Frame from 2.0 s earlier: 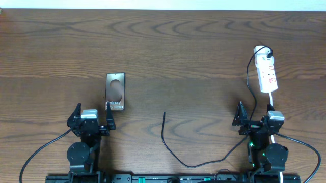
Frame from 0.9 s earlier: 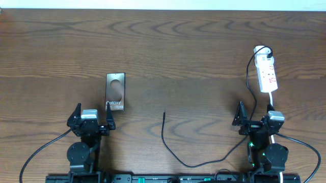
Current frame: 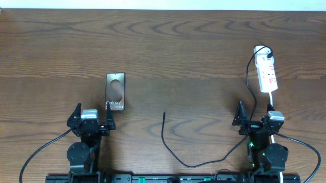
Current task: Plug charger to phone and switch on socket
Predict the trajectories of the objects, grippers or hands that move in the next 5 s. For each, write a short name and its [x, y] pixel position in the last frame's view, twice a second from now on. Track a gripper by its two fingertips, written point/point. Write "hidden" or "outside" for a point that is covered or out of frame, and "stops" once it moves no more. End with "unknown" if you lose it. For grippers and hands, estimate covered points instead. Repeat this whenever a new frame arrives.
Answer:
robot's left gripper: [82, 104]/[108, 104] [82, 104]/[108, 104] [82, 104]/[108, 104] [82, 104]/[108, 104] [81, 104]/[108, 104] [71, 81]/[101, 82] [80, 57]/[107, 58] [89, 68]/[111, 68] [89, 68]/[115, 69] [99, 80]/[123, 80] [101, 83]/[124, 82]

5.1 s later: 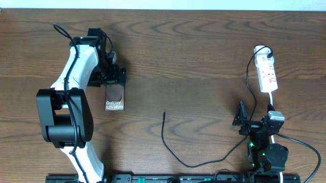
robot's left gripper: [101, 85]/[124, 84] [102, 88]/[125, 88] [103, 90]/[125, 89] [104, 88]/[125, 87] [106, 87]/[128, 87] [107, 88]/[128, 88] [103, 90]/[125, 89] stops

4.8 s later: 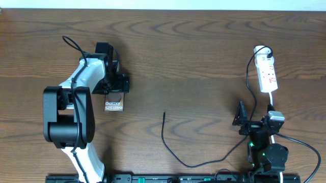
Galaxy smartphone: [115, 93] [115, 93] [115, 93] [115, 93] [115, 93] [115, 93] [115, 93] [115, 93] [114, 92] [118, 88] [139, 82]
robot's left gripper: [104, 92]/[126, 91] [105, 92]/[127, 91] [105, 92]/[127, 92] [105, 92]/[127, 92] [106, 92]/[126, 92] [107, 92]/[126, 92] [107, 92]/[124, 92] [107, 92]/[124, 92] [107, 93]/[124, 93] [105, 86]/[123, 86] [130, 85]/[144, 83]

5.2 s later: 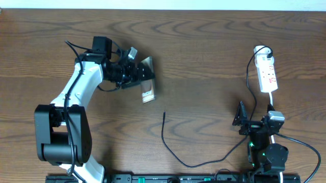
Galaxy smartphone: [147, 80] [158, 63] [159, 46] [155, 46] [151, 45] [151, 45] [151, 45] [151, 45] [151, 45] [151, 44] [146, 40]
robot's left gripper: [143, 81]/[154, 76] [155, 67]/[159, 53] [158, 53]/[158, 34] [154, 54]/[153, 33] [151, 53]/[150, 32] [151, 53]/[150, 32] [151, 54]/[150, 32] [151, 54]/[150, 32] [151, 54]/[150, 32] [151, 54]/[150, 32] [149, 46]/[148, 27]

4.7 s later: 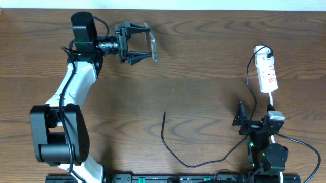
Galaxy smartphone: [151, 44] [143, 36] [134, 33] [134, 33] [133, 33] [137, 41] [147, 49] [159, 51] [168, 53] [176, 55] [178, 56]
robot's left gripper: [151, 51]/[149, 30] [142, 43]/[140, 25] [135, 40]/[132, 22] [134, 39]/[132, 21] [134, 39]/[132, 22] [132, 52]/[132, 34] [146, 56]/[150, 39] [158, 59]/[163, 42] [165, 58]/[169, 41] [172, 62]/[177, 45] [173, 62]/[178, 45]
robot's right gripper: [241, 103]/[267, 105] [241, 103]/[267, 105] [241, 102]/[268, 105] [242, 97]/[268, 95] [211, 66]/[226, 59] [177, 70]/[185, 58] [173, 69]/[183, 57] [174, 65]/[185, 56] [167, 65]/[181, 57] [170, 62]/[180, 58] [172, 61]/[179, 58]

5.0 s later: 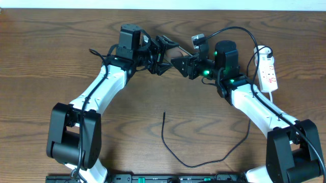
Galaxy smartphone: [178, 56] [178, 57] [178, 58] [190, 51] [187, 46] [168, 45] [165, 42] [163, 44] [161, 45] stops
robot's left gripper: [173, 62]/[178, 45] [173, 62]/[178, 45] [172, 64]/[178, 43] [159, 59]/[162, 37] [144, 52]/[147, 33] [149, 45]/[152, 25] [155, 46]/[158, 26] [158, 43]/[161, 23] [157, 41]/[160, 25] [158, 36]/[159, 30] [158, 33]/[158, 33]
robot's right gripper: [172, 61]/[179, 58] [177, 59]/[177, 58] [177, 59]/[177, 58] [195, 49]/[195, 49] [189, 45]/[189, 46] [173, 48]/[173, 48] [166, 45]/[166, 45] [165, 45]/[165, 45] [161, 47]/[161, 48] stops

